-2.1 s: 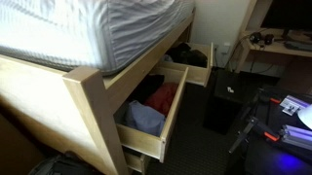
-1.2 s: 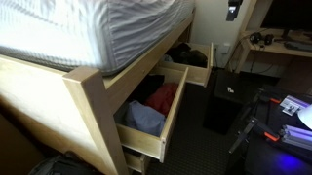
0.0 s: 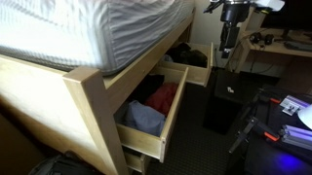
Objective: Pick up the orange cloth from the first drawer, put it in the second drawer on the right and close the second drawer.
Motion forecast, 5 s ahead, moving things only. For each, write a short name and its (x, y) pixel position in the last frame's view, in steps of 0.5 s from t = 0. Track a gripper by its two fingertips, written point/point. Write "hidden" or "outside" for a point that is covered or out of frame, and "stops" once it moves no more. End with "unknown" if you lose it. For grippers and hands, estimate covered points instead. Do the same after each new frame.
gripper: (221, 50)/(224, 57) (196, 44)/(189, 47) (192, 46)/(184, 50) (192, 68)/(188, 76) (180, 65)/(173, 72) (175, 69)/(166, 75) (175, 81)/(169, 89) (175, 82)/(169, 90) (174, 83)/(168, 91) (175, 87)/(169, 95) (171, 86)/(165, 94)

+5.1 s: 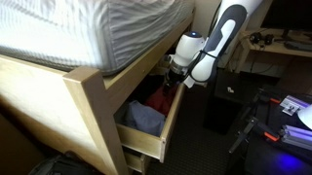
orange-red cloth: (162, 99) (162, 99) (162, 98) (162, 97) (162, 80) (167, 46) (183, 16) (214, 6) (215, 13) (178, 36) (185, 46)
gripper: (171, 87)/(165, 95) (172, 88)/(166, 95) (168, 90)/(165, 92) (165, 89)/(165, 90) (156, 54)/(156, 54) outside outside outside outside (182, 0)/(182, 0) (198, 19)/(198, 18)

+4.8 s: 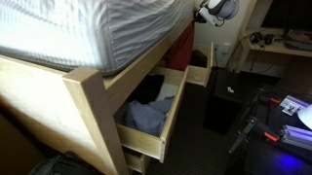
orange-red cloth: (180, 51) (191, 40) (192, 35) (185, 49) (182, 56) stops
gripper: (193, 22)/(193, 22) outside outside (187, 26)/(187, 26) (185, 35)/(182, 34) (188, 37)/(184, 34) (215, 39)/(205, 37) (220, 37)/(209, 37) (235, 37)/(223, 40) (232, 46)/(222, 50) (237, 56)/(226, 60)

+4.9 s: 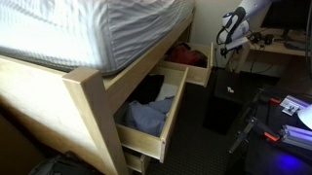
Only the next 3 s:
orange-red cloth: (183, 56) (183, 56) (181, 56) (178, 56) (175, 55) (169, 54) hidden
light wooden drawer: (185, 62) (185, 62) (183, 62) (180, 61) (177, 61) (167, 58) (159, 57)
gripper: (237, 53)/(226, 57) (234, 62)/(223, 66) (222, 64)/(212, 66) (214, 64)/(205, 66) (214, 64)/(204, 66) (196, 59)/(188, 61) (191, 54)/(182, 57)

